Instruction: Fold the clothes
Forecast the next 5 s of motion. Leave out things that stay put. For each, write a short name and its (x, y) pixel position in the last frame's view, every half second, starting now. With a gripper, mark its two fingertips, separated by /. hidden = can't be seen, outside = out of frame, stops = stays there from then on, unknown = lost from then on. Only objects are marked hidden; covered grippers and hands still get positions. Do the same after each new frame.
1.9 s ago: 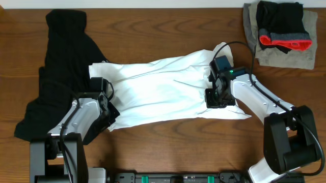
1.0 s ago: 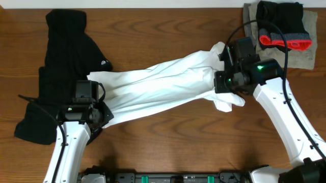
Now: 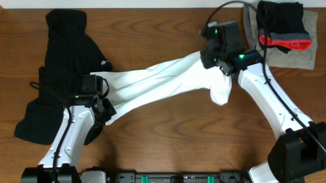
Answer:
white t-shirt: (166, 80) (164, 79) (163, 80) (163, 80) (163, 80) (166, 81) (167, 81) (165, 86) stops
robot's left gripper: (105, 116)/(105, 116) (105, 115)/(105, 115) (105, 115)/(105, 115) (105, 116)/(105, 115) (105, 115)/(105, 115) (105, 115)/(105, 115) (101, 121)/(102, 120) (90, 124)/(109, 116) (88, 115)/(111, 106) (89, 104)/(110, 97) (96, 122)/(110, 117)
robot's right gripper: (206, 48)/(206, 48) (204, 42)/(204, 42) (200, 60)/(215, 54) (217, 76)/(230, 77) (218, 80)/(218, 80) (238, 77)/(238, 77) (247, 72)/(247, 72) (238, 74)/(252, 74) (237, 67)/(250, 67) (226, 66)/(239, 65) (222, 66)/(235, 64)

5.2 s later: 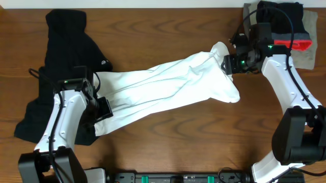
white t-shirt: (165, 86) (165, 86) (165, 86) (167, 85) (170, 83) (170, 83) (171, 83) (175, 82) (178, 81) (185, 81) (193, 80)
robot's left gripper: (96, 122)/(110, 116) (95, 124)/(103, 120) (100, 129)/(100, 129) (96, 107)/(97, 107) (97, 87)/(98, 86) (93, 96)/(105, 89) (96, 93)/(104, 89) (101, 91)/(101, 91) (122, 73)/(122, 73) (155, 65)/(155, 65) (177, 69)/(177, 69)

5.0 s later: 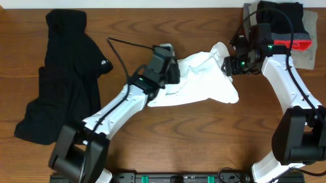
robot's left gripper: (177, 69)/(177, 69) (175, 75)/(195, 76) (155, 64)/(175, 65) (170, 70)/(182, 74) (179, 76)/(187, 80) (183, 80)/(183, 80) (200, 94)/(201, 94) (196, 89)/(214, 101) (151, 65)/(173, 70) (145, 72)/(167, 75) (146, 74)/(167, 77)
robot's right gripper: (222, 68)/(235, 67) (222, 69)/(235, 67) (222, 69)/(235, 67) (222, 69)/(235, 67) (222, 69)/(235, 67) (222, 69)/(235, 67) (222, 69)/(235, 67) (222, 69)/(235, 67) (225, 46)/(241, 43) (218, 64)/(234, 60) (222, 68)/(240, 65)

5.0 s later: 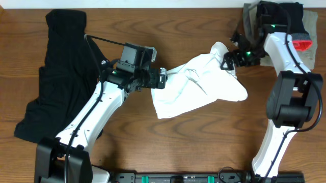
white t-shirt: (198, 83) (198, 83) (201, 81) (205, 80) (202, 81) (187, 89) (171, 102) (169, 106) (167, 103) stops
robot's left gripper: (146, 74)/(167, 77) (145, 75)/(167, 78) (145, 75)/(167, 78) (132, 72)/(155, 72) (120, 73)/(142, 72) (102, 70)/(125, 67) (76, 66)/(99, 58) (70, 67)/(92, 58) (102, 70)/(123, 66) (125, 82)/(145, 86) (138, 93)/(144, 96)
robot's right gripper: (222, 68)/(240, 65) (220, 70)/(233, 69) (223, 74)/(223, 74) (232, 61)/(232, 61) (216, 60)/(216, 60) (185, 72)/(185, 72) (160, 97)/(161, 97) (156, 105)/(162, 99) (180, 63)/(192, 59) (182, 62)/(195, 58) (187, 58)/(200, 54)

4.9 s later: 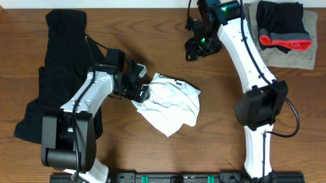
white t-shirt: (167, 103) (165, 106) (164, 108) (164, 108) (164, 109) (164, 109) (167, 112) (170, 113) (170, 113) (172, 111) (181, 94)
robot's left gripper: (134, 90)/(149, 96) (139, 105)/(139, 105) (124, 93)/(145, 97) (87, 83)/(108, 75) (82, 85)/(103, 75) (82, 85)/(103, 75) (82, 85)/(103, 75) (81, 84)/(102, 75) stops
robot's right gripper: (188, 59)/(200, 55) (188, 59)/(201, 55) (189, 70)/(198, 67) (166, 93)/(178, 87) (167, 112)/(176, 107) (182, 112)/(182, 112) (193, 129)/(193, 129) (178, 123)/(189, 118) (176, 100)/(176, 100) (177, 110)/(177, 110) (189, 85)/(189, 85)

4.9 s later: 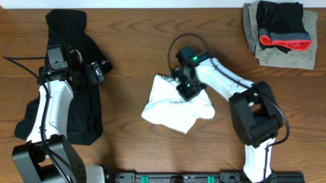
white t-shirt: (178, 103) (189, 65) (190, 64) (192, 64) (192, 64) (189, 66) (184, 70) (180, 70) (185, 57) (191, 59) (191, 59)
robot's right gripper: (186, 96)/(186, 96) (191, 53)/(200, 49) (167, 65)/(175, 62) (170, 73)/(179, 71) (170, 74)/(170, 74) (160, 91)/(160, 91) (168, 84)/(180, 80) (184, 90)/(184, 90) (206, 70)/(206, 70) (211, 63)/(217, 64) (204, 63)/(223, 67)

